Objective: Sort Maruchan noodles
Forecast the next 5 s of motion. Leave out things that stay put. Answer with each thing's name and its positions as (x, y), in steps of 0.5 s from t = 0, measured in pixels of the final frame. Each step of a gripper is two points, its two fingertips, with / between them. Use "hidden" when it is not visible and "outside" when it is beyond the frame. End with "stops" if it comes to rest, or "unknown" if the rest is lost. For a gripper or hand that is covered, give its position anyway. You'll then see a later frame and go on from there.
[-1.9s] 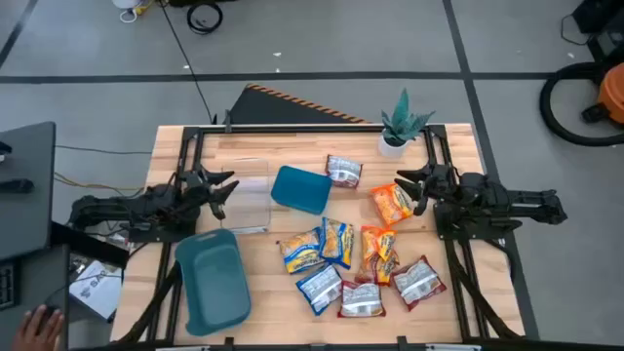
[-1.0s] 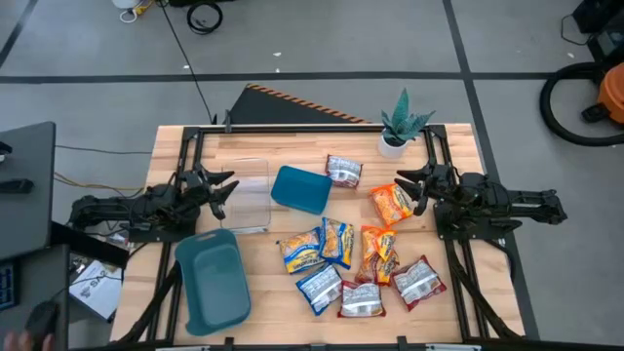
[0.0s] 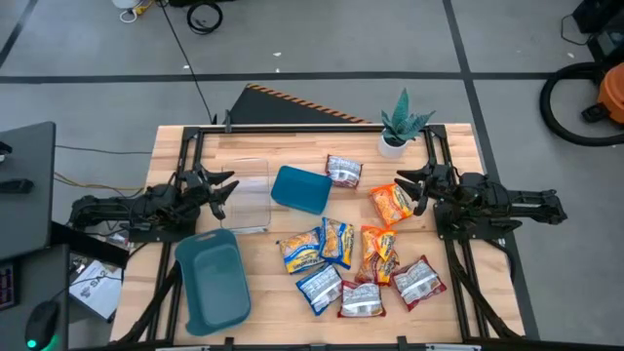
robot's left gripper: (235, 173)/(239, 182) (241, 192)/(240, 202) (241, 194)/(239, 202) (245, 196)/(243, 204) (264, 185)/(265, 195) (277, 200)/(277, 211) (284, 214)/(284, 225) (289, 240)/(284, 251) (323, 234)/(316, 242) (329, 246)/(320, 249) (332, 256)/(322, 258)
robot's right gripper: (395, 179)/(397, 172) (395, 179)/(397, 172) (396, 176)/(398, 169) (396, 178)/(397, 172) (394, 172)/(396, 165) (384, 173)/(386, 164) (391, 169)/(393, 160) (392, 167)/(395, 159) (392, 168)/(394, 159) stops

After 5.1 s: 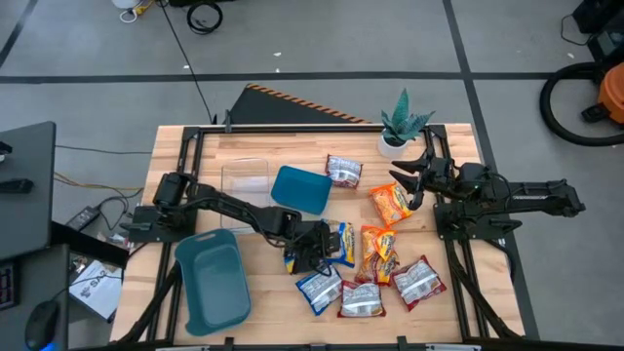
blue and yellow noodle packet: (338, 243) (339, 242) (338, 234) (334, 220) (303, 188) (265, 177) (245, 179) (244, 195) (247, 214) (244, 211) (242, 209)
robot's left gripper: (331, 256)/(323, 258) (329, 256)/(326, 257) (334, 244)/(333, 244) (335, 213)/(335, 213) (303, 171)/(303, 171) (262, 165)/(262, 165) (242, 171)/(242, 171) (241, 195)/(241, 195) (242, 208)/(242, 208) (243, 207)/(243, 207) (238, 206)/(238, 206)

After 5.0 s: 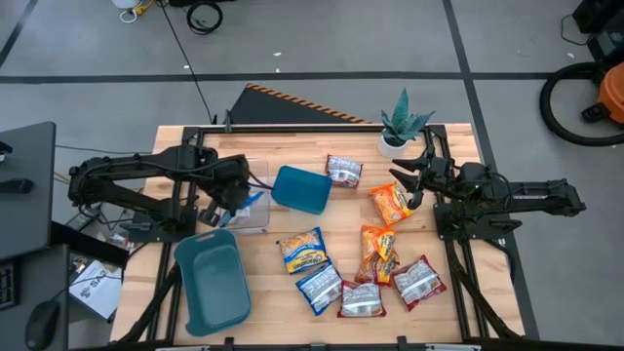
blue and yellow noodle packet: (242, 209) (244, 210) (247, 211) (248, 212) (250, 213) (252, 214) stops
robot's left gripper: (238, 206)/(238, 206) (239, 206)/(239, 206) (245, 207)/(245, 207) (249, 211)/(248, 211) (255, 214)/(254, 214) (270, 207)/(267, 213) (260, 206)/(259, 215) (283, 221)/(280, 230) (290, 247)/(284, 252) stops

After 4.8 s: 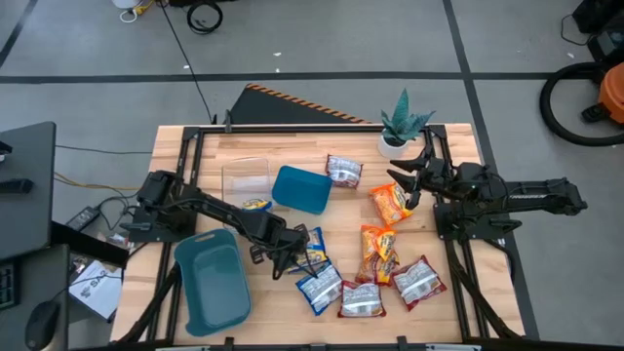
blue and yellow noodle packet: (303, 251) (303, 251) (304, 250) (304, 250) (304, 250) (302, 249) (304, 246) (295, 223) (284, 208) (272, 199) (259, 191)
robot's left gripper: (292, 249)/(285, 252) (289, 251)/(288, 251) (293, 237)/(292, 239) (300, 236)/(298, 244) (293, 234)/(291, 244) (290, 237)/(289, 244) (294, 238)/(294, 239) (294, 221)/(294, 221) (269, 176)/(269, 177) (244, 169)/(244, 169) (241, 177)/(241, 177)

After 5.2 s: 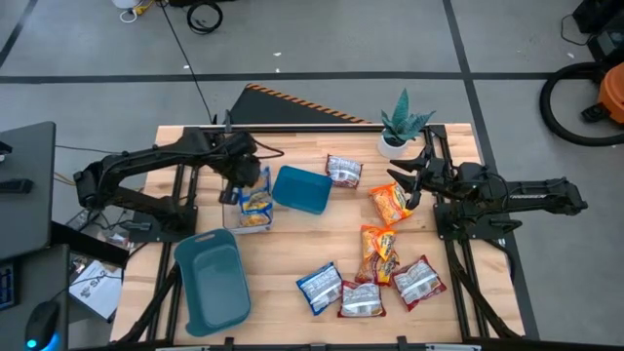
blue and yellow noodle packet: (320, 289) (320, 289) (320, 289) (320, 289) (320, 289) (320, 289) (320, 289) (320, 289) (317, 281) (309, 262) (302, 243)
robot's left gripper: (250, 184)/(250, 184) (247, 181)/(246, 182) (244, 162)/(243, 174) (295, 200)/(290, 212) (301, 249)/(293, 257) (300, 267)/(291, 276) (300, 280)/(291, 287) (302, 278)/(293, 284) (305, 284)/(297, 288) (303, 285)/(302, 286) (302, 256)/(301, 256)
robot's right gripper: (387, 170)/(389, 161) (387, 170)/(389, 161) (387, 170)/(389, 161) (387, 170)/(389, 161) (386, 170)/(389, 161) (386, 170)/(389, 161) (380, 176)/(382, 168) (378, 179)/(380, 171) stops

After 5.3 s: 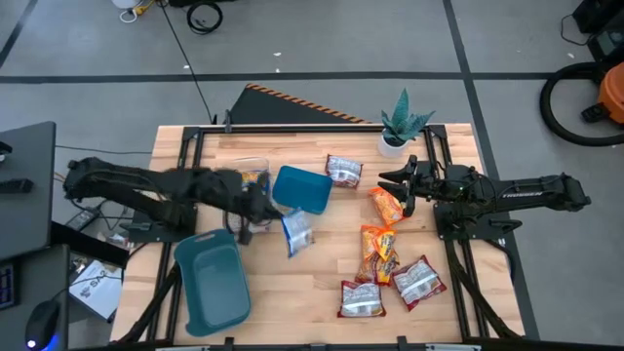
blue and yellow noodle packet: (297, 232) (273, 218) (253, 208) (253, 212) (253, 206) (253, 201) stops
robot's left gripper: (287, 220)/(287, 220) (251, 189)/(251, 189) (240, 201)/(240, 202) (239, 210)/(239, 210) (238, 200)/(238, 200) (234, 179)/(237, 182) (243, 169)/(247, 179) (253, 180)/(256, 190) (257, 186)/(260, 195) (268, 175)/(270, 185) (304, 172)/(307, 182)

